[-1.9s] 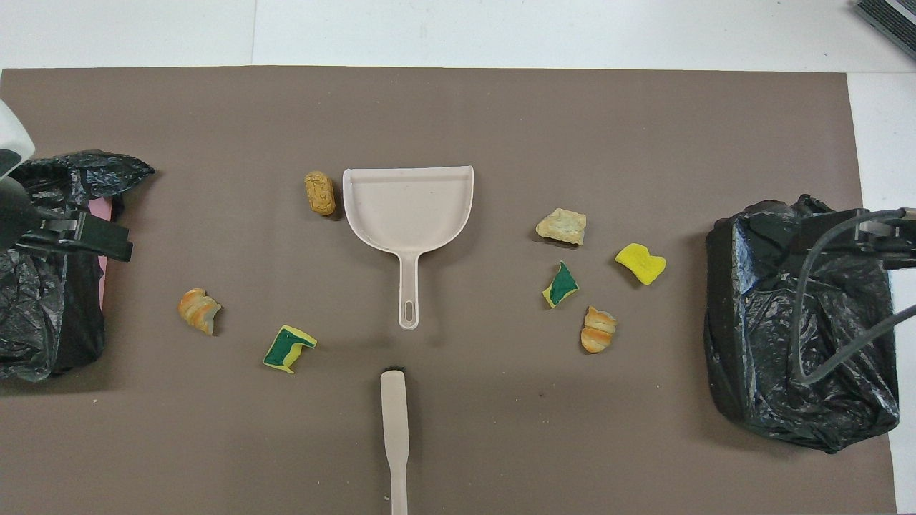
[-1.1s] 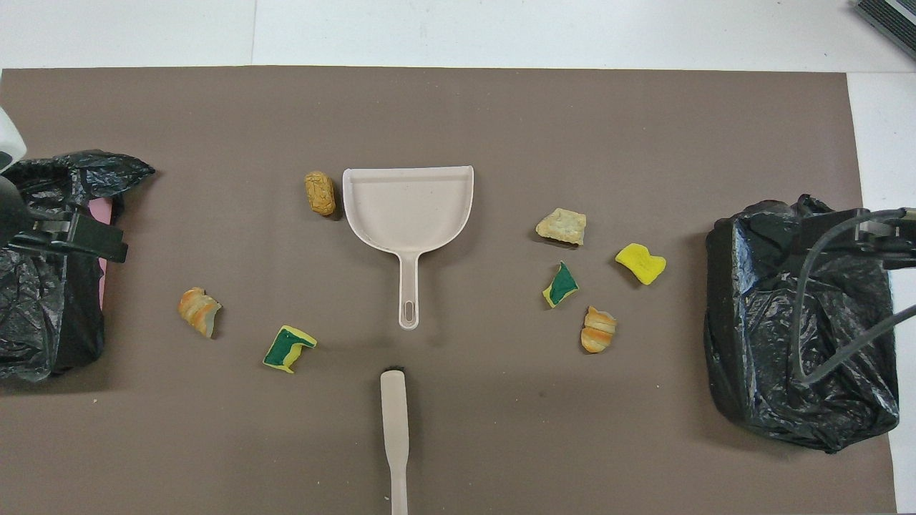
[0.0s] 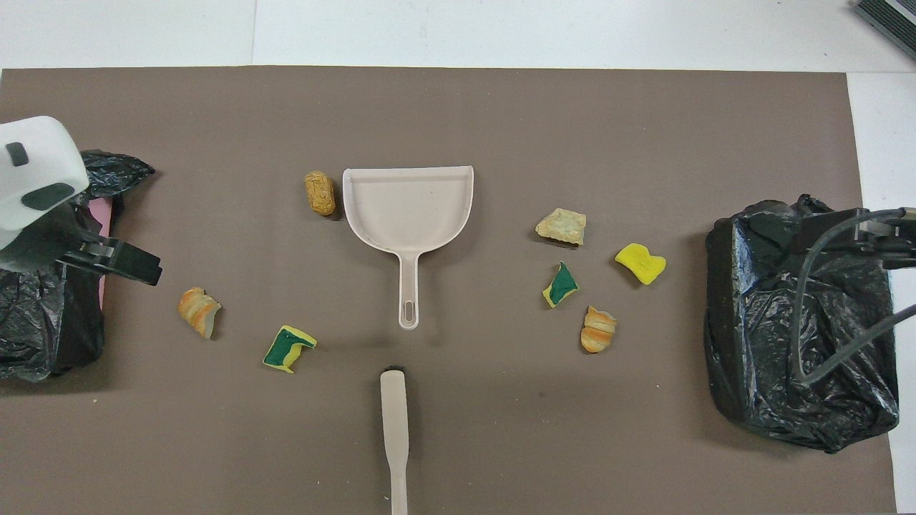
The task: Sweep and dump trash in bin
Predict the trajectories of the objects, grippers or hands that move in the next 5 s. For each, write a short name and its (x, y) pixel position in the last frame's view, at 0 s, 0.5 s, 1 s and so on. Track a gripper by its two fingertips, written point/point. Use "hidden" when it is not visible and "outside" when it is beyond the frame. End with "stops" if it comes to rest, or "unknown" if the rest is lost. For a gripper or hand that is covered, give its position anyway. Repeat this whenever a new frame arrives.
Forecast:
beige hand brush: (396, 452) (396, 452) (396, 452) (396, 452) (396, 452) (396, 452) (396, 452) (382, 447) (352, 431) (315, 407) (248, 371)
robot's left gripper: (168, 279)/(97, 261) (245, 313)/(181, 288) (310, 357)/(247, 335) (374, 415)/(314, 399) (417, 468)/(361, 456) (423, 490)/(368, 483) (411, 491)/(389, 491) (402, 483)/(387, 484) (365, 466)/(350, 467) (310, 432)/(294, 433) (248, 391)/(231, 393)
robot's right gripper: (883, 256)/(798, 243) (883, 256)/(798, 243) (883, 256)/(797, 243) (884, 264)/(798, 251) (828, 264)/(747, 255) (659, 262)/(586, 261) (501, 266)/(441, 268) (441, 278)/(386, 280) (430, 289)/(379, 292) (421, 284)/(404, 286) (436, 262)/(418, 264)

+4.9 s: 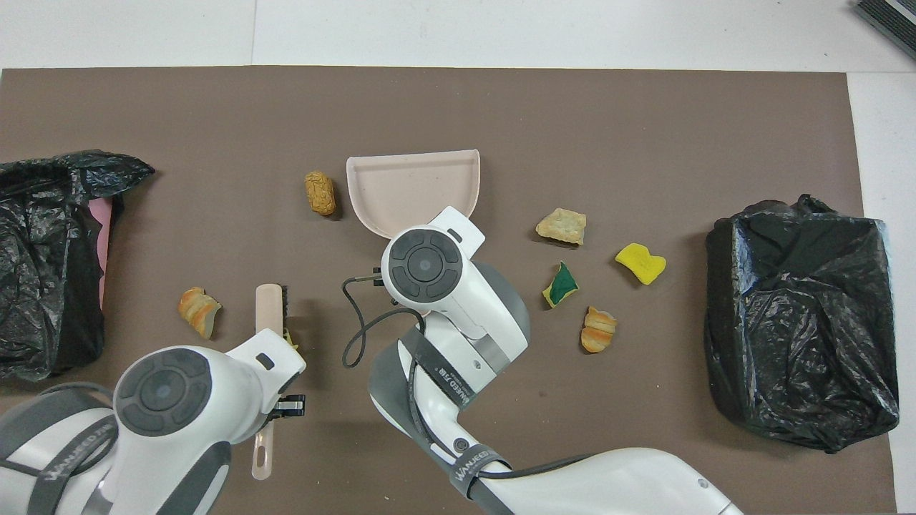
beige dustpan: (415, 212) (414, 202) (424, 209) (435, 226) (442, 242) stops
beige hand brush: (266, 376) (161, 345) (155, 352) (185, 353) (257, 328) (316, 323) (317, 366) (329, 390) (355, 346) (370, 301) (316, 273)
striped croissant piece: (199, 310) (199, 310) (199, 310) (212, 304) (273, 290) (336, 282) (335, 283) (335, 282) (334, 278) hidden hidden
larger green and yellow sponge piece: (281, 336) (283, 334) (283, 333) (283, 333) (306, 335) (343, 338) (342, 338) (344, 334) (357, 307) (375, 263) (373, 267)
robot's left gripper: (258, 397)/(241, 399) (177, 368)/(159, 372) (167, 387)/(150, 392) (224, 371)/(208, 374) (316, 359)/(302, 362) (322, 339)/(307, 343) (333, 391)/(319, 400) (366, 408)/(356, 421) (388, 343)/(380, 356) (402, 315)/(392, 326) (349, 300)/(336, 308)
robot's right gripper: (432, 266)/(414, 268) (462, 254)/(446, 263) (496, 234)/(489, 250) (512, 224)/(513, 241) (516, 226)/(518, 243) stops

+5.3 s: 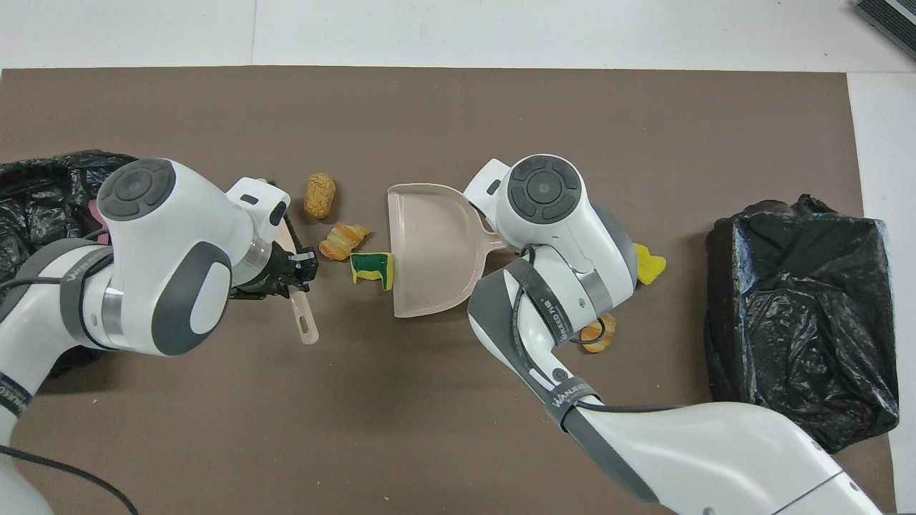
beige dustpan: (445, 248) (445, 248) (445, 249) (445, 249) (445, 250) (445, 250) (467, 238) (544, 216) (666, 240) (816, 303) (870, 324)
beige hand brush: (286, 257) (268, 249) (270, 250) (324, 275) (391, 309) (384, 300) (364, 315) (368, 370) (393, 413) (402, 421) (408, 422)
brown bread nugget: (319, 196) (319, 196) (319, 196) (368, 209) (445, 229) (454, 229) (474, 215) (551, 195) (675, 217) (831, 276) (854, 294)
striped croissant piece: (342, 240) (342, 240) (342, 240) (372, 249) (426, 264) (425, 267) (440, 255) (510, 234) (624, 257) (769, 314) (773, 328)
larger green and yellow sponge piece: (372, 269) (372, 269) (372, 269) (399, 273) (448, 279) (455, 279) (474, 268) (547, 250) (668, 276) (825, 334) (879, 346)
robot's left gripper: (306, 284)/(292, 290) (275, 276)/(261, 276) (273, 281)/(259, 280) (316, 300)/(302, 296) (391, 341)/(377, 338) (397, 332)/(383, 332) (370, 335)/(354, 338) (379, 404)/(363, 408) (410, 444)/(394, 447) (414, 444)/(393, 448) (427, 374)/(373, 391)
robot's right gripper: (517, 230)/(519, 247) (518, 230)/(519, 247) (518, 231)/(520, 248) (518, 231)/(520, 248) (518, 232)/(520, 249) (519, 233)/(521, 250) (526, 228)/(528, 245) (629, 207)/(629, 226) (764, 232)/(763, 253) outside outside

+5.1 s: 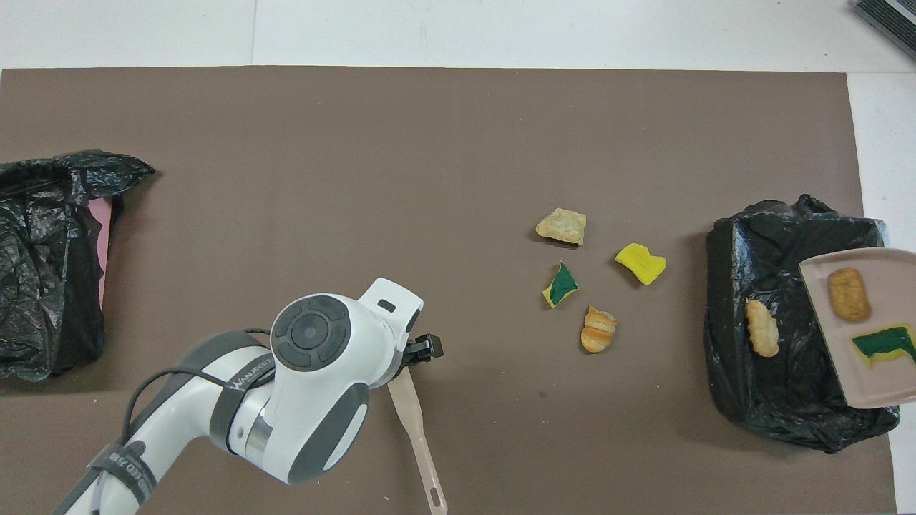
beige dustpan: (876, 326) (876, 315) (895, 308) (850, 287) (666, 237) (515, 201) (430, 205) (392, 216) stops
brown bread nugget: (849, 295) (761, 290) (760, 290) (760, 290) hidden (760, 290) stops
larger green and yellow sponge piece: (884, 345) (856, 341) hidden hidden (801, 326) stops
robot's left gripper: (423, 352)/(370, 367) (407, 294)/(352, 309) (322, 252)/(263, 260) (215, 244)/(154, 245) (156, 240)/(91, 238) (112, 234)/(35, 231) (86, 252)/(4, 251) (86, 262)/(3, 261) stops
robot's right gripper: outside outside outside outside (774, 243)/(759, 264) (539, 253)/(520, 261) (421, 256)/(403, 259) (406, 273)/(373, 277) (424, 317)/(366, 326) (434, 422)/(377, 436) (454, 488)/(399, 505)

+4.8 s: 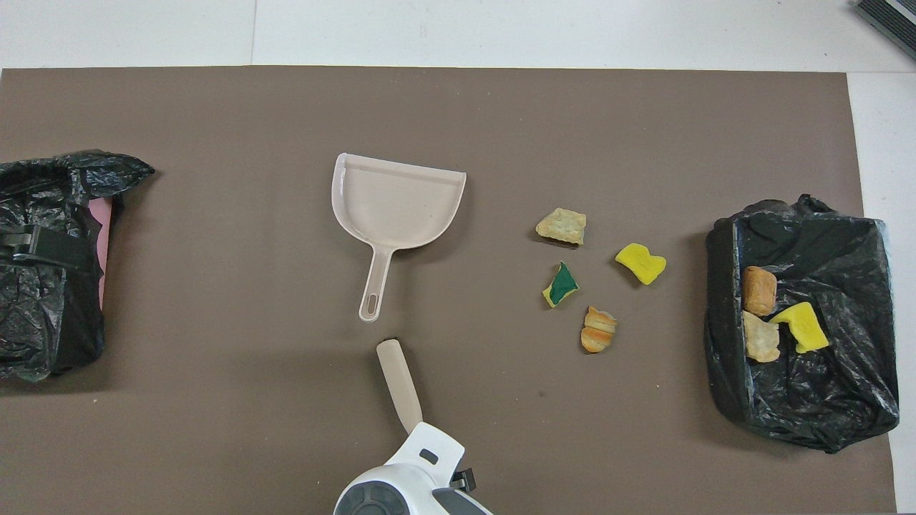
beige dustpan: (395, 219) (395, 219) (395, 219) (395, 219) (395, 219) (395, 219) (395, 219) (392, 215) (383, 203) (351, 218) (358, 244)
beige hand brush: (409, 422) (409, 422) (405, 422) (464, 440) (566, 414) (648, 358) (668, 323) (629, 310) (568, 306) (560, 302) (573, 273)
pale bread chunk: (563, 226) (563, 226) (563, 226) (563, 226) (563, 226) (563, 226) (563, 226) (548, 222) (508, 210) stops
yellow sponge piece: (641, 263) (641, 263) (641, 263) (641, 263) (641, 263) (641, 263) (635, 261) (598, 255) (528, 249) (513, 249) (526, 242)
small triangular green sponge piece: (560, 286) (560, 286) (560, 286) (560, 286) (560, 286) (560, 286) (560, 286) (553, 286) (536, 285) (527, 284) (535, 286)
robot's left gripper: (82, 262)/outside (83, 262)/outside (100, 252)/(17, 249) (181, 231)/(107, 220) (301, 246)/(239, 230) (390, 261)/(336, 249) (393, 283)/(343, 272) (381, 280)/(362, 275) (358, 272)/(340, 266) (279, 274)/(265, 261) (275, 283)/(268, 266)
robot's right gripper: (454, 478)/(398, 495) (454, 484)/(409, 500) (429, 478)/(414, 483) (466, 511)/(449, 512) (564, 479)/(547, 474) (652, 415)/(634, 410) (681, 371)/(664, 368) (638, 363)/(623, 363) (580, 357)/(565, 359) (578, 350)/(563, 354) (598, 324)/(583, 329)

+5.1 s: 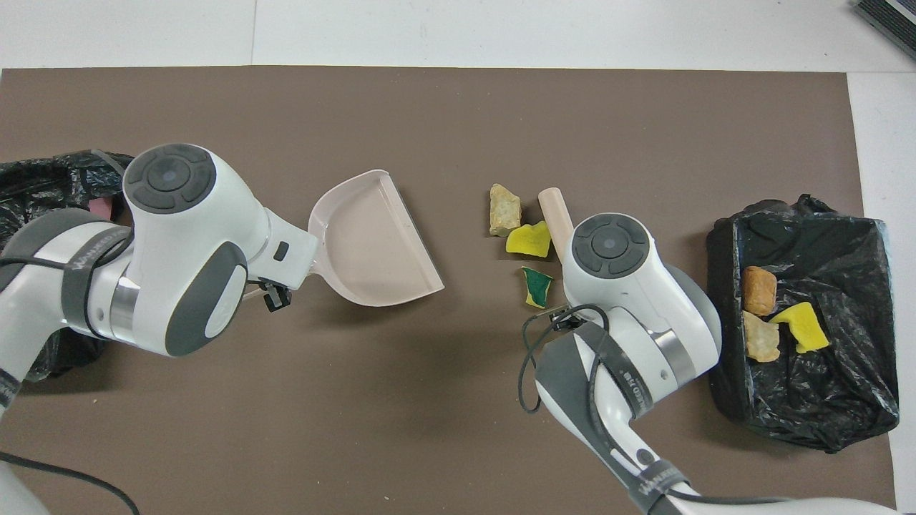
beige dustpan: (361, 248) (388, 254) (392, 259) (397, 263) (418, 279) (438, 298) (450, 312) (446, 313) (424, 291) (398, 251) (309, 213)
beige hand brush: (575, 269) (543, 255) (462, 301) (546, 301) (611, 342) (596, 357) (558, 355) (510, 365) (519, 349) (512, 374) (461, 442)
pale bread chunk: (504, 209) (493, 209) (406, 255) (394, 266) (414, 280) (434, 299) (446, 312) (432, 311) (414, 294) (385, 252) (297, 216)
yellow sponge piece: (528, 240) (506, 243) (421, 286) (412, 297) (430, 314) (448, 335) (460, 349) (449, 344) (431, 324) (406, 286) (313, 254)
small triangular green sponge piece: (537, 286) (537, 286) (537, 286) hidden (537, 286) (527, 290) (513, 297) (461, 308) (449, 283) (425, 241) (339, 205)
striped croissant piece: hidden hidden (588, 333) hidden hidden (567, 334) (535, 336) (481, 355) (470, 332) (450, 292) (361, 262)
robot's left gripper: (279, 284)/(272, 267) (312, 281)/(308, 263) (315, 289)/(311, 272) (318, 289)/(314, 272) (336, 297)/(334, 279) (362, 320)/(361, 302) (369, 333)/(367, 315) (366, 334)/(364, 316) (347, 319)/(343, 301) (316, 280)/(312, 262) (210, 241)/(207, 221)
robot's right gripper: (599, 318)/(585, 323) (572, 295)/(558, 300) (483, 350)/(469, 357) (548, 359)/(531, 361) (600, 401)/(583, 396) (607, 422)/(591, 417) (583, 407)/(568, 409) (535, 428)/(521, 434) (551, 412)/(534, 418) (535, 437)/(518, 441) outside

